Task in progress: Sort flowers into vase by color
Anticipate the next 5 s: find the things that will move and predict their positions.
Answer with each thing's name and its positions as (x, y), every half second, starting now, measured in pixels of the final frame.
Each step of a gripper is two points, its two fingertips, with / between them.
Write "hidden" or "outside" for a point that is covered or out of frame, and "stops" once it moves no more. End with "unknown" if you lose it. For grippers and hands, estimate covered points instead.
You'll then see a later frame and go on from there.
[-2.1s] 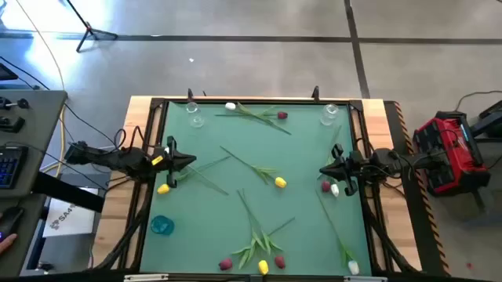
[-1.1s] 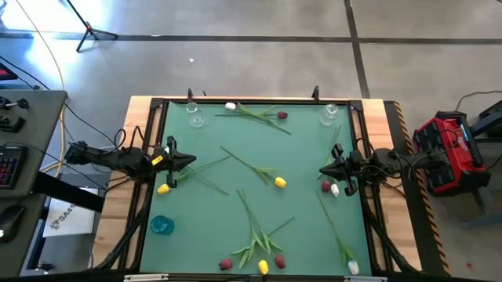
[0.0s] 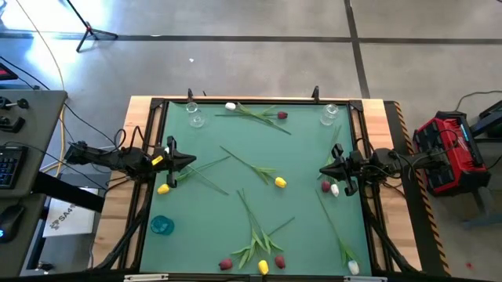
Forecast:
robot's left gripper: (196, 158)/(196, 158) (196, 158)/(196, 158) (196, 158)/(196, 158) (196, 159)/(196, 159) (197, 166)/(197, 166) (201, 158)/(201, 162) (202, 150)/(204, 154) (203, 146)/(204, 150) (201, 141)/(202, 144) stops
robot's right gripper: (320, 171)/(320, 171) (319, 170)/(319, 170) (321, 160)/(321, 160) (319, 157)/(319, 157) (317, 153)/(317, 153) (303, 144)/(304, 141) (285, 137)/(289, 132) (278, 132)/(281, 128) (274, 129)/(277, 125) (276, 128)/(279, 124) (279, 130)/(282, 125)

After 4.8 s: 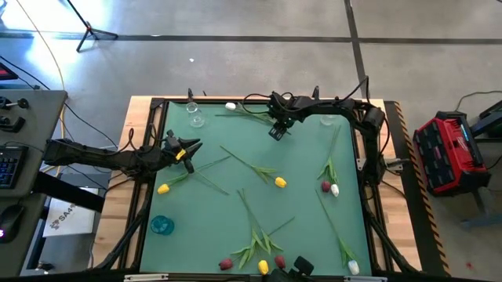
white tulip: (255, 117) (255, 117) (254, 116) (242, 112) (216, 112) (202, 113) (207, 119) (208, 123) (207, 127) (208, 130) (211, 133)
robot's left gripper: (200, 140)/(202, 143) (199, 139)/(201, 142) (195, 134)/(197, 137) (195, 134)/(198, 136) (197, 132)/(201, 137) (196, 127)/(200, 134) (211, 126)/(214, 134) (226, 128)/(229, 137) (225, 129)/(226, 133) (227, 133)/(227, 133) (225, 134)/(225, 134)
robot's right gripper: (279, 129)/(282, 125) (279, 130)/(281, 128) (276, 131)/(276, 130) (265, 126)/(265, 126) (240, 124)/(240, 124) (236, 138)/(236, 138) (238, 143)/(238, 143) (237, 147)/(237, 147) (237, 150)/(237, 150) (240, 153)/(240, 153) (250, 152)/(254, 147)

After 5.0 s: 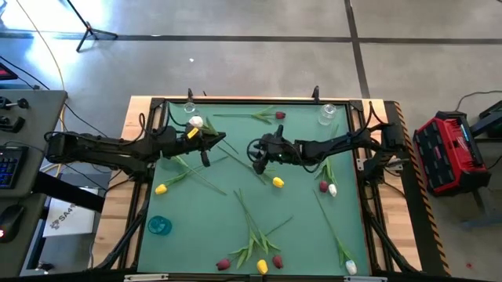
white tulip: (211, 133) (200, 112) (187, 91) (175, 81) (184, 85) (189, 90) (194, 94) stops
robot's left gripper: (225, 134)/(225, 134) (212, 118)/(212, 118) (194, 86)/(194, 86) (181, 78)/(181, 78) (187, 87)/(187, 87) (186, 92)/(192, 95) (176, 89)/(183, 92) (171, 92)/(178, 97) (184, 115)/(190, 120) (197, 129)/(201, 135) (198, 130)/(202, 136)
robot's right gripper: (250, 152)/(254, 147) (250, 156)/(254, 149) (252, 147)/(257, 141) (253, 147)/(258, 141) (253, 147)/(259, 141) (254, 149)/(259, 143) (254, 152)/(259, 147) (272, 152)/(277, 146) (298, 157)/(304, 151) (323, 160)/(327, 156) (336, 168)/(338, 167)

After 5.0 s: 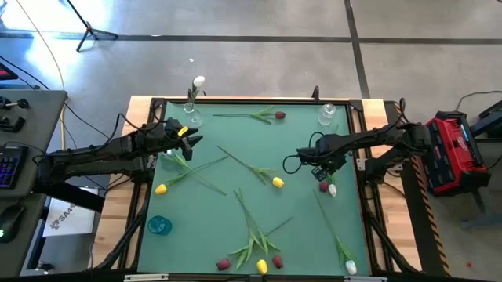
white tulip: (329, 166) (325, 163) (323, 160) (322, 159) (322, 159) (322, 160) (326, 159) (333, 157) (315, 164) (291, 173) (273, 178)
red tulip: (326, 164) (323, 161) (320, 158) (319, 157) (319, 157) (318, 157) (316, 156) (315, 155) (297, 157) (276, 160) (263, 162)
robot's left gripper: (198, 130)/(202, 136) (199, 127)/(203, 133) (199, 127)/(203, 133) (198, 127)/(203, 133) (198, 129)/(202, 135) (198, 129)/(202, 135) (197, 130)/(201, 136) (197, 129)/(202, 135) (206, 136)/(209, 145) (225, 150)/(226, 160) (249, 163)/(248, 172)
robot's right gripper: (336, 168)/(338, 167) (325, 162)/(327, 161) (325, 159)/(331, 156) (326, 155)/(330, 153) (325, 155)/(329, 154) (321, 158)/(325, 157) (325, 162)/(327, 162) (332, 155)/(332, 155) (320, 157)/(320, 157) (298, 166)/(298, 166) (274, 176)/(274, 176)

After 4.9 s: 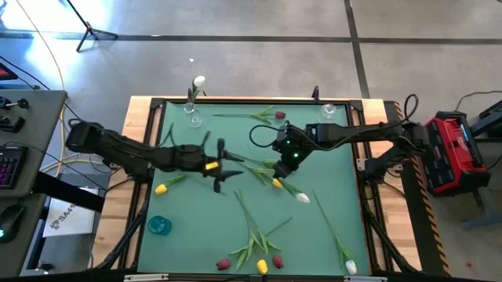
white tulip: (273, 178) (273, 176) (272, 175) (272, 171) (271, 156) (232, 119) (194, 82) (174, 68) (197, 96) (222, 128) (239, 138)
robot's left gripper: (245, 162)/(244, 172) (264, 164)/(263, 173) (268, 162)/(267, 168) (266, 166)/(266, 166) (260, 155)/(260, 155) (232, 128)/(232, 128) (192, 97)/(192, 97) (179, 83)/(179, 83) (201, 112)/(201, 112) (220, 139)/(220, 139) (230, 145)/(230, 145)
robot's right gripper: (275, 177)/(275, 177) (272, 176)/(272, 176) (272, 175)/(272, 175) (271, 170)/(271, 170) (277, 141)/(279, 139) (306, 120)/(310, 117) (295, 137)/(298, 133) (292, 140)/(296, 137) (276, 136)/(278, 131) (254, 142)/(255, 133) (232, 149)/(233, 139)

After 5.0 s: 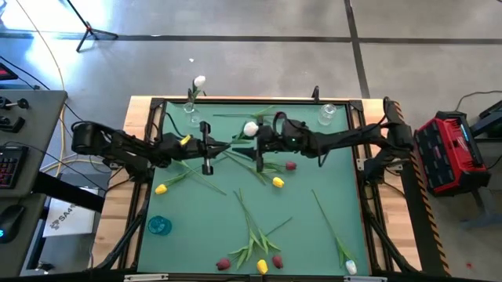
white tulip: (239, 138) (239, 136) (239, 136) (238, 137) (237, 133) (214, 110) (183, 85) (171, 70) (174, 69) (181, 75) (182, 87)
robot's left gripper: (230, 145)/(230, 145) (231, 145)/(231, 145) (236, 144)/(236, 149) (239, 145)/(239, 150) (241, 143)/(241, 143) (222, 115)/(222, 115) (181, 89)/(181, 89) (179, 79)/(179, 79) (183, 79)/(183, 79) (189, 90)/(190, 90) (185, 96)/(193, 100)
robot's right gripper: (233, 149)/(233, 139) (232, 142)/(233, 140) (233, 141)/(233, 141) (236, 142)/(236, 142) (237, 143)/(238, 141) (260, 131)/(267, 122) (261, 140)/(268, 131) (258, 139)/(265, 130) (258, 140)/(264, 131) (258, 140)/(264, 131) (260, 143)/(268, 135)

